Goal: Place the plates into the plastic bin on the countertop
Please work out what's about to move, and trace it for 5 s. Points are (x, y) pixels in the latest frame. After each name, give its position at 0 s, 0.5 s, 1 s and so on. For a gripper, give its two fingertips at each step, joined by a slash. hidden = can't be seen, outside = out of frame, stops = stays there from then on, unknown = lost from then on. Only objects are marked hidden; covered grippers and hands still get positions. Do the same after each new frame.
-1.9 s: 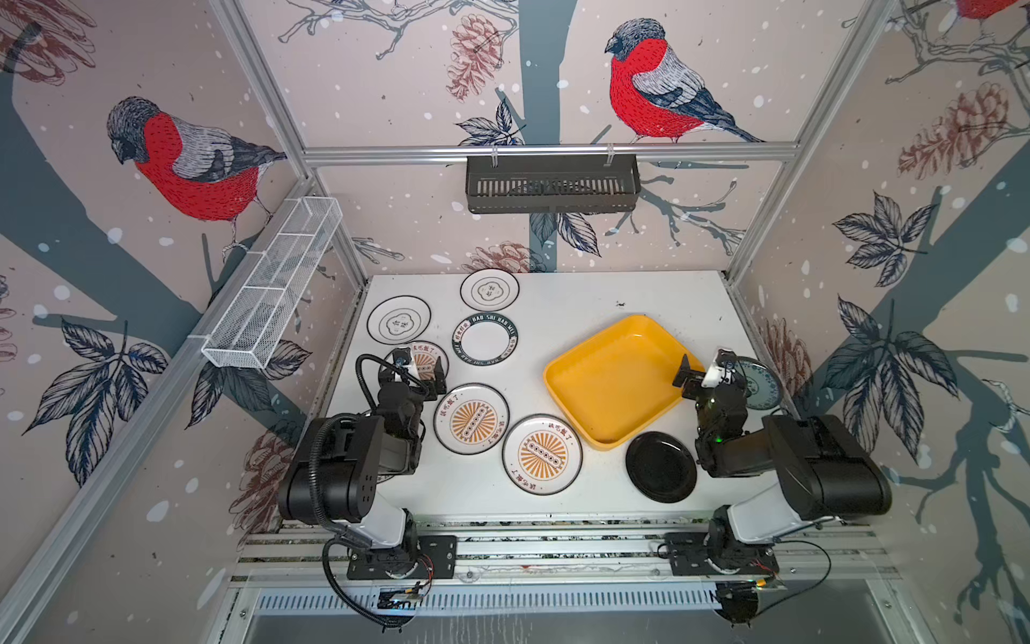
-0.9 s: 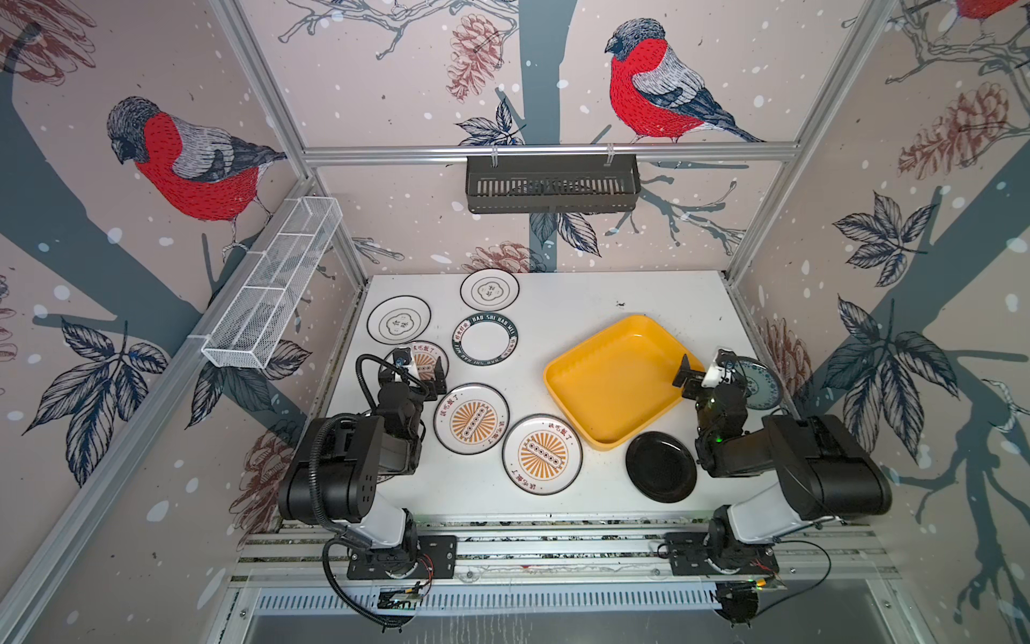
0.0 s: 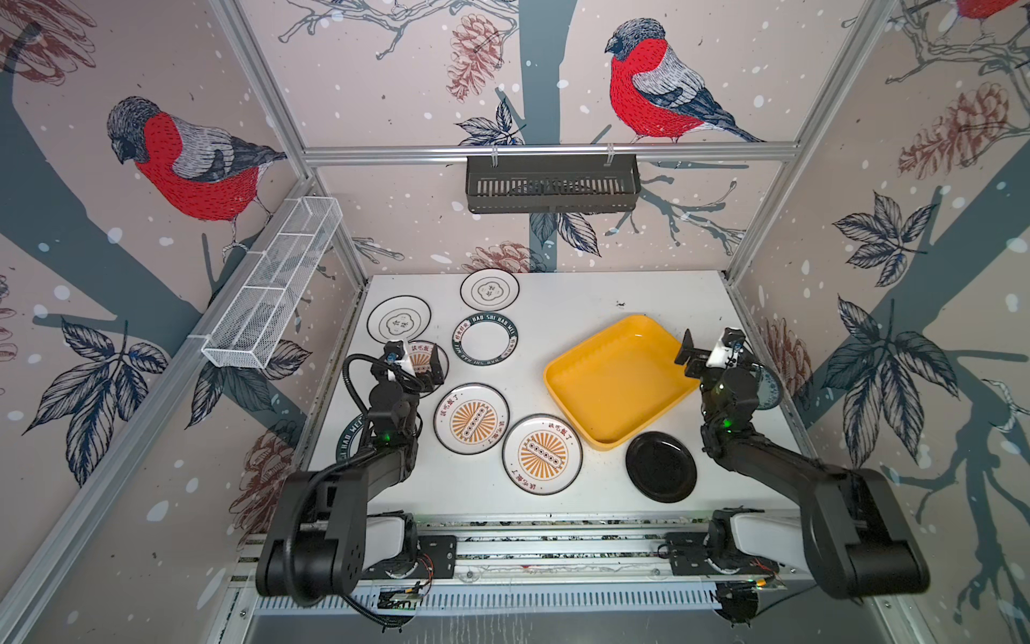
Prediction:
orange sunburst plate: (542, 454) (542, 454) (542, 454) (542, 454) (542, 454) (542, 454) (542, 454) (544, 449) (549, 435) (566, 403) (591, 377)
robot's left gripper: (394, 348)/(435, 346) (445, 344)/(474, 337) (505, 369)/(525, 359) (500, 391)/(525, 381) (500, 450)/(528, 440) (502, 471)/(520, 463) (509, 470)/(513, 467) (510, 462)/(511, 461) (514, 434)/(516, 433) (528, 409)/(529, 408) (560, 369)/(561, 369)
robot's right gripper: (687, 332)/(731, 338) (633, 332)/(665, 333) (602, 350)/(624, 356) (577, 349)/(609, 347) (550, 377)/(583, 366) (540, 385)/(574, 371) (542, 382)/(577, 370) (544, 381)/(580, 369) (557, 366)/(592, 358) (595, 343)/(629, 343) (628, 332)/(663, 338)

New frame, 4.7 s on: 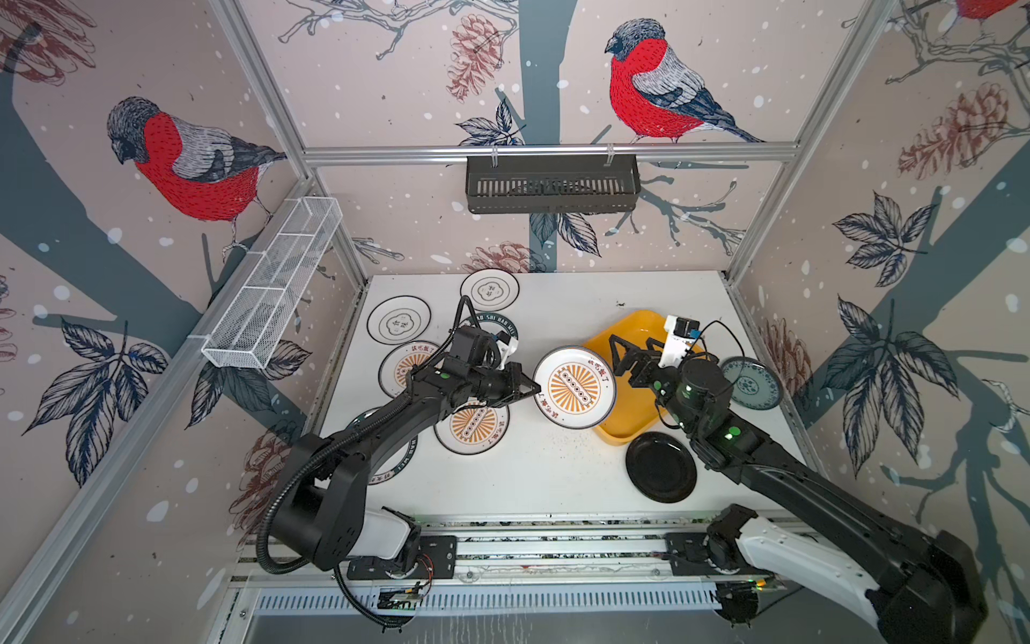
orange sunburst plate: (575, 388) (601, 370) (624, 358) (629, 369) stops
robot's left gripper: (538, 390)/(540, 389) (575, 362)/(576, 361) (594, 359)/(596, 358) (599, 365)/(600, 364) (604, 368)/(606, 367) (601, 367)/(607, 366) (591, 363)/(607, 361) (580, 350)/(604, 351) (550, 366)/(578, 364) (515, 382)/(538, 371) (461, 397)/(486, 377)
robot's right gripper: (611, 337)/(646, 340) (636, 332)/(672, 340) (651, 334)/(688, 345) (652, 336)/(690, 348) (652, 339)/(690, 349) (652, 339)/(691, 349) (652, 338)/(691, 349) (655, 332)/(694, 344) (634, 322)/(671, 332) (601, 317)/(636, 322) (564, 333)/(598, 331)

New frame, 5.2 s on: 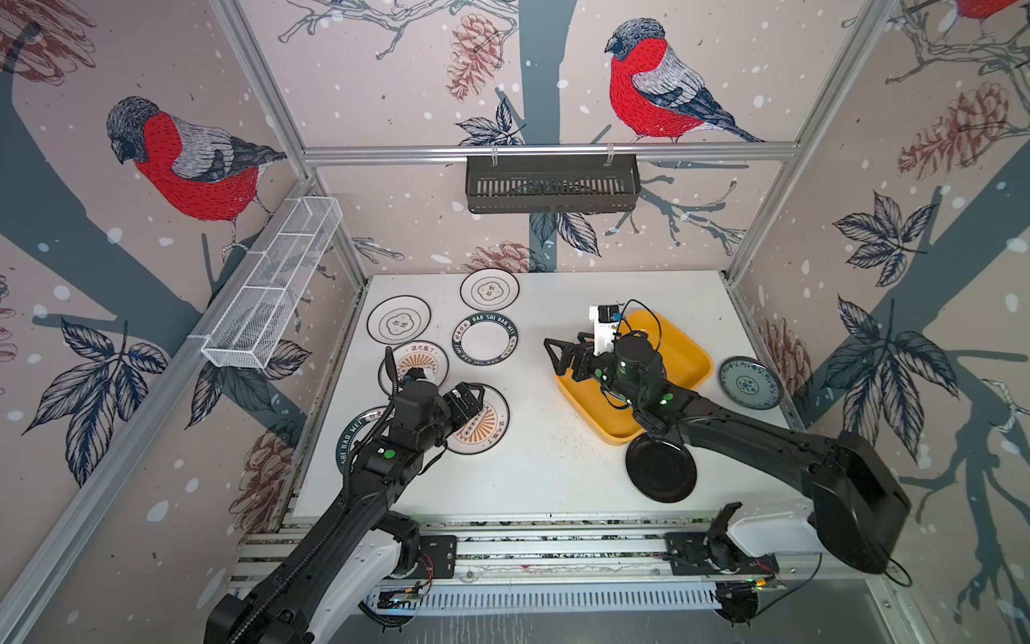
orange sunburst plate: (472, 419) (472, 419) (472, 419) (472, 419) (475, 417) (477, 400) (482, 372) (536, 347) (589, 346) (622, 353) (630, 362)
robot's left gripper: (455, 411)/(481, 389) (429, 435)/(453, 408) (436, 449)/(457, 424) (444, 444)/(455, 429) (448, 442)/(450, 439) (449, 429)/(450, 427) (450, 385)/(450, 384) (501, 354)/(502, 353) (555, 343)/(557, 342) (591, 350)/(593, 349) (602, 357)/(603, 357)
robot's right gripper: (545, 342)/(577, 335) (533, 346)/(564, 337) (527, 344)/(556, 336) (524, 343)/(553, 336) (524, 343)/(552, 337) (529, 340)/(558, 336) (567, 324)/(596, 322) (614, 307)/(645, 310) (656, 314)/(691, 323) (673, 325)/(708, 339) (674, 332)/(710, 346)

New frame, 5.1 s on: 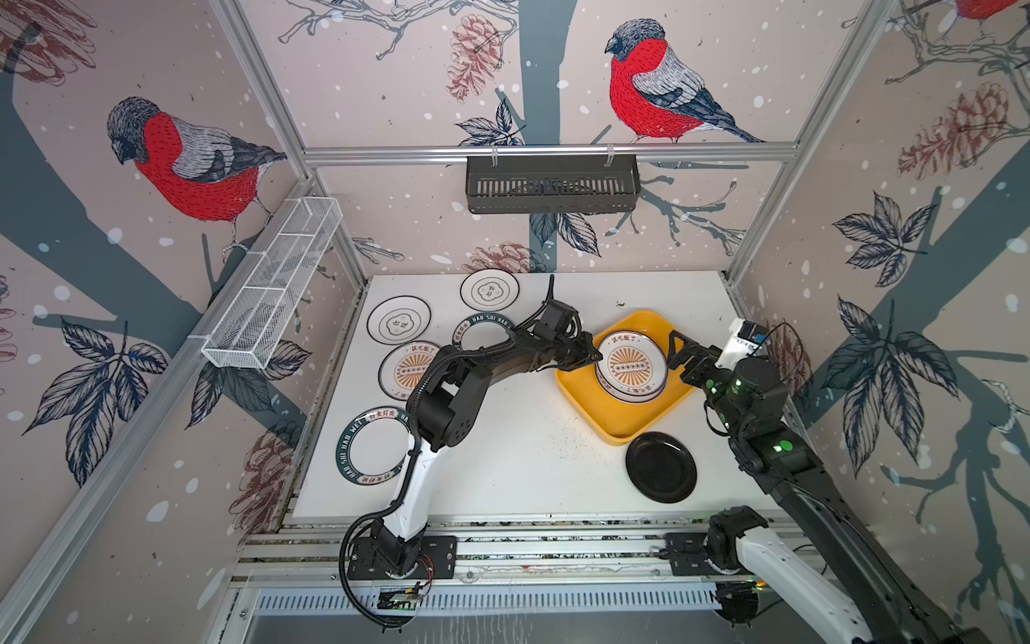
robot's left gripper: (601, 358)/(603, 357) (605, 359)/(606, 359) (606, 363)/(607, 363) (600, 365)/(605, 364) (596, 360)/(614, 357) (585, 348)/(610, 347) (505, 351)/(539, 340) (392, 403)/(423, 373) (341, 452)/(360, 411) (322, 476)/(334, 432) (341, 463)/(352, 422)
robot's right gripper: (673, 332)/(710, 347) (671, 333)/(707, 348) (671, 334)/(707, 348) (670, 335)/(706, 348) (667, 333)/(703, 345) (665, 331)/(700, 343) (642, 327)/(676, 335) (597, 325)/(629, 325) (579, 323)/(610, 321) stops

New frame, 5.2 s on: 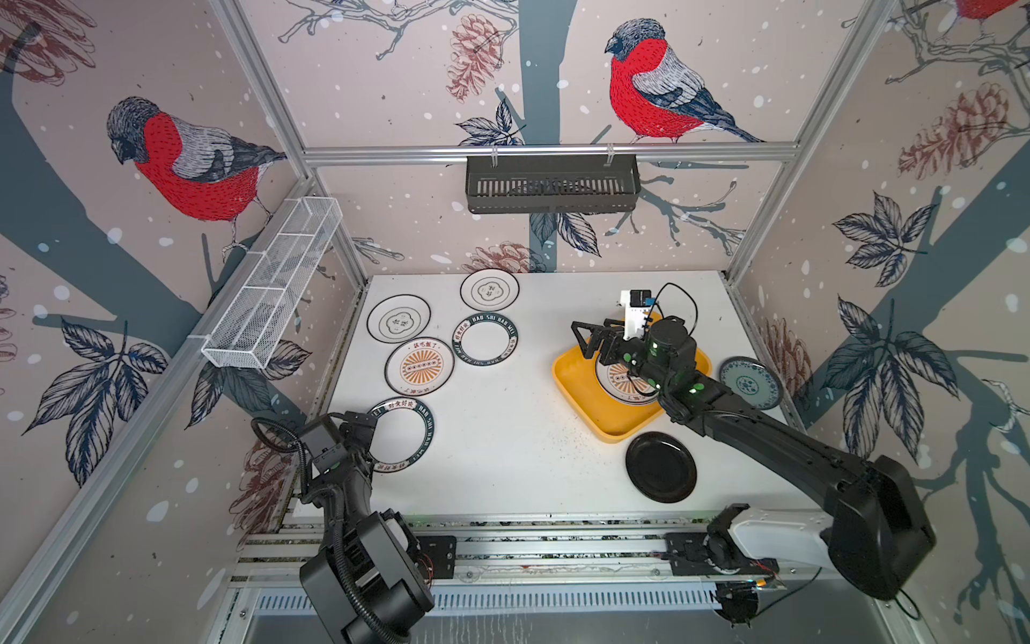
green-rimmed white plate: (394, 435) (430, 430) (444, 427) (446, 427) (453, 423) (469, 417) (489, 407) (500, 402) (507, 404) (504, 385) (502, 373)
robot's left gripper: (354, 455)/(364, 416) (384, 436)/(397, 403) (411, 429)/(424, 399) (394, 428)/(412, 397) (412, 440)/(434, 410) (436, 428)/(460, 403) (459, 424)/(477, 406) (471, 422)/(473, 419) (475, 419)/(476, 417) (471, 397)/(473, 396) (469, 384)/(470, 383)

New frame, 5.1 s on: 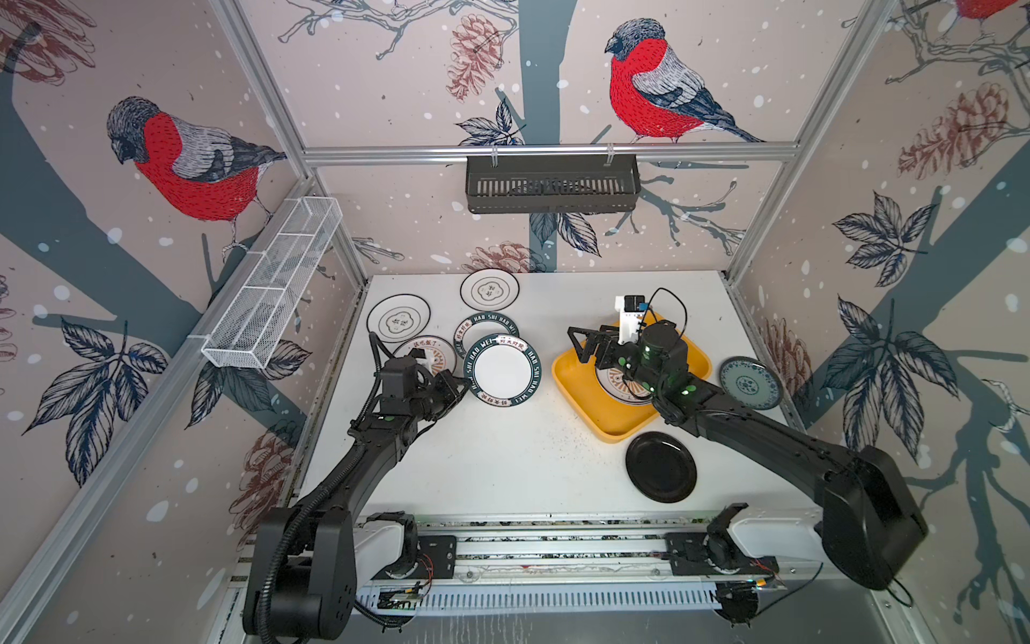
green-rimmed white plate: (502, 370) (505, 363) (509, 357) (529, 352) (562, 350) (589, 349) (606, 351) (620, 357) (629, 367) stops
robot's left gripper: (470, 383)/(471, 381) (470, 376)/(471, 375) (474, 369)/(475, 368) (495, 364)/(496, 362) (531, 358)/(532, 357) (555, 348)/(556, 347) (580, 339)/(581, 338) (584, 353)/(585, 352) (594, 360)/(595, 359) stops
robot's right gripper: (569, 330)/(599, 328) (574, 328)/(605, 327) (582, 326)/(613, 327) (602, 318)/(634, 323) (636, 319)/(673, 327) (652, 345)/(688, 356) (661, 336)/(701, 346) (660, 327)/(699, 338) (657, 337)/(696, 348) stops

